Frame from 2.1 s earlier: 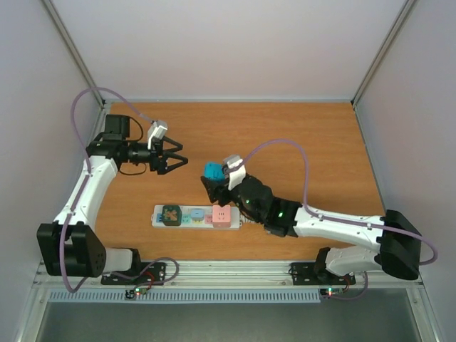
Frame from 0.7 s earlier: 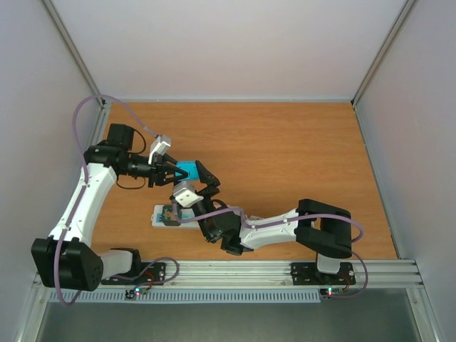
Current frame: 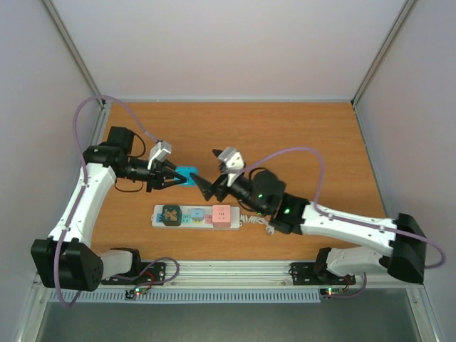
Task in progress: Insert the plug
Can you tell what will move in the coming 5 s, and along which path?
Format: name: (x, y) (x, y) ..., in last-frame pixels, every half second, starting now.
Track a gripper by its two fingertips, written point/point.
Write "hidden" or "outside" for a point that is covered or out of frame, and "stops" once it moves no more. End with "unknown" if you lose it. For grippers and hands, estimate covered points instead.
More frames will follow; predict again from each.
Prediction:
blue plug adapter: (187, 176) (186, 180) (186, 184) (185, 187) (187, 187) (185, 188) (182, 189) (180, 189) (182, 188) (189, 174) (199, 150)
robot's left gripper: (185, 175)/(185, 179) (185, 182)/(185, 187) (184, 185)/(184, 190) (184, 186)/(184, 191) (180, 172)/(180, 194) (181, 175)/(179, 200) (184, 180)/(181, 204) (186, 183)/(183, 204) (187, 183)/(185, 200) (187, 185)/(185, 199) (185, 196)/(183, 212)
robot's right gripper: (190, 180)/(209, 152) (191, 201)/(198, 178) (189, 192)/(192, 180) (190, 189)/(190, 185) (192, 188)/(193, 185) (194, 189)/(195, 185) (189, 188)/(190, 184) (187, 188)/(188, 185) (188, 188)/(189, 184) (195, 184)/(196, 180) (205, 151)/(208, 148)

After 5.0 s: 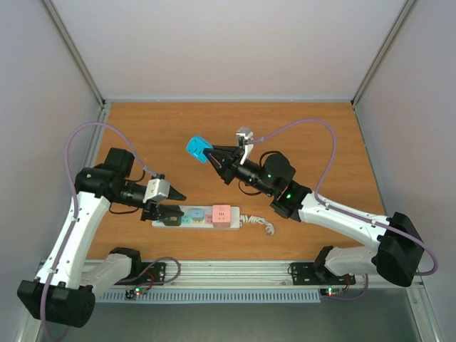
blue plug adapter: (199, 149) (203, 161) (188, 185) (185, 189) (186, 186) (181, 148) (180, 141) (178, 144) (175, 145) (173, 147) (174, 149)
robot's left gripper: (185, 199)/(183, 213) (180, 167)/(183, 188) (179, 175)/(178, 190) (179, 182)/(176, 197) (178, 189)/(177, 193) (177, 143)/(178, 147) (170, 139)/(172, 140) (172, 143)/(173, 144) (167, 145)/(169, 145) (167, 147)/(169, 148) (164, 149)/(166, 149)
robot's right gripper: (205, 151)/(207, 148) (207, 164)/(209, 161) (191, 188)/(192, 184) (185, 192)/(186, 188) (183, 196)/(186, 182) (201, 145)/(220, 132) (192, 151)/(206, 143) (183, 159)/(195, 150) (174, 157)/(183, 149) (177, 149)/(183, 145) (175, 147)/(180, 143)

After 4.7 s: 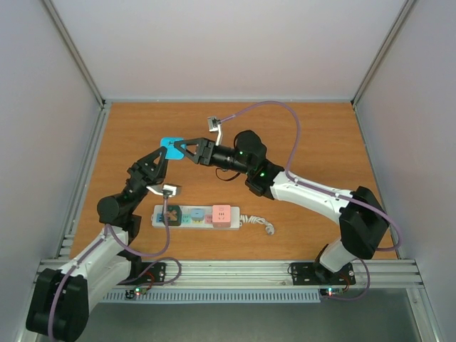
blue plug adapter: (172, 148) (175, 149) (174, 148) (173, 146) (172, 145) (172, 146) (173, 146) (173, 146) (179, 154) (191, 173) (190, 187)
robot's left gripper: (165, 148)/(167, 149) (166, 150)/(168, 150) (166, 148)/(168, 148) (165, 146)/(167, 147) (164, 146)/(166, 146) (164, 146)/(166, 146) (166, 147)/(168, 147) (169, 148)/(171, 148) (173, 124)/(174, 128) (185, 178)/(185, 182) (185, 188)/(184, 192)
robot's right gripper: (176, 147)/(181, 143) (179, 150)/(185, 145) (178, 151)/(185, 146) (174, 155)/(181, 149) (168, 150)/(175, 145) (170, 144)/(175, 140) (172, 142)/(173, 140) (172, 143)/(175, 142) (207, 144)/(226, 128) (205, 189)/(215, 162) (195, 214)/(196, 195)

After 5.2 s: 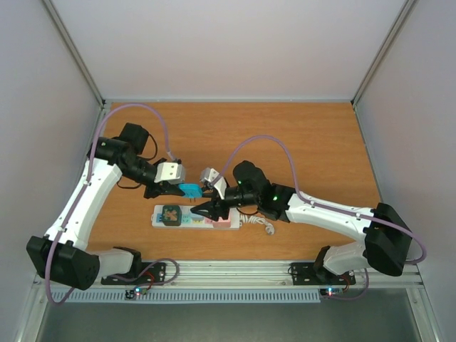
blue plug adapter: (190, 191) (188, 192) (188, 193) (187, 193) (186, 193) (186, 194) (185, 194) (184, 194) (183, 194) (206, 178) (228, 165)
robot's left gripper: (184, 189)/(184, 193) (183, 190)/(183, 195) (183, 191)/(182, 195) (182, 192)/(181, 196) (181, 192)/(181, 196) (181, 192)/(181, 196) (180, 192)/(180, 196) (180, 193)/(179, 197) (179, 193)/(178, 198) (184, 190)/(180, 219) (195, 198)/(193, 224)
robot's right gripper: (193, 213)/(193, 195) (188, 206)/(188, 195) (189, 208)/(189, 198) (185, 204)/(186, 191) (187, 209)/(187, 199) (185, 207)/(185, 196) (186, 207)/(186, 198) (186, 206)/(186, 198) (185, 203)/(185, 200) (204, 186)/(205, 182) (224, 171)/(226, 169)

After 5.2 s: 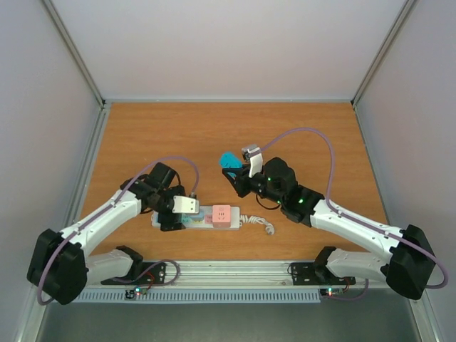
blue plug adapter: (232, 165) (229, 174) (225, 178) (224, 191) (223, 197) (222, 202) stops
white power strip: (196, 217) (195, 216) (200, 208) (203, 204) stops
robot's left gripper: (186, 200)/(184, 227) (172, 205)/(171, 225) (172, 188)/(169, 206) (177, 177)/(175, 203) (203, 177)/(198, 200) (212, 190)/(207, 205) (215, 197)/(211, 206) (218, 197)/(215, 205) (218, 198)/(215, 204) stops
robot's right gripper: (223, 171)/(226, 169) (221, 181)/(223, 179) (217, 187)/(219, 185) (217, 199)/(219, 197) (217, 207)/(219, 204) stops

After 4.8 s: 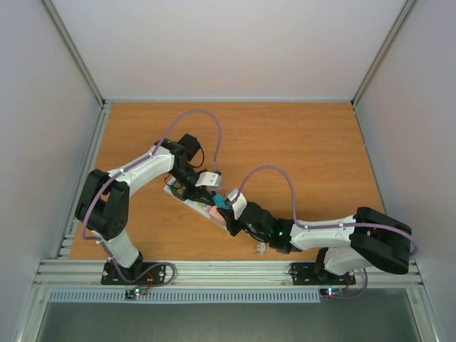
robot's left gripper: (216, 199)/(214, 205) (214, 201)/(213, 205) (213, 200)/(211, 204) (214, 200)/(213, 204) (215, 201)/(213, 205) (215, 201)/(213, 205) (214, 202)/(212, 206) (213, 203)/(212, 208) (214, 201)/(212, 206) (204, 172)/(202, 198) (146, 149)/(166, 163)
robot's right gripper: (217, 211)/(219, 208) (215, 211)/(217, 208) (213, 210)/(215, 207) (211, 214)/(217, 205) (215, 214)/(221, 205) (218, 212)/(220, 208) (217, 213)/(219, 210) (216, 214)/(218, 211) (212, 219)/(223, 204) (218, 203)/(240, 183) (285, 151)/(313, 156)

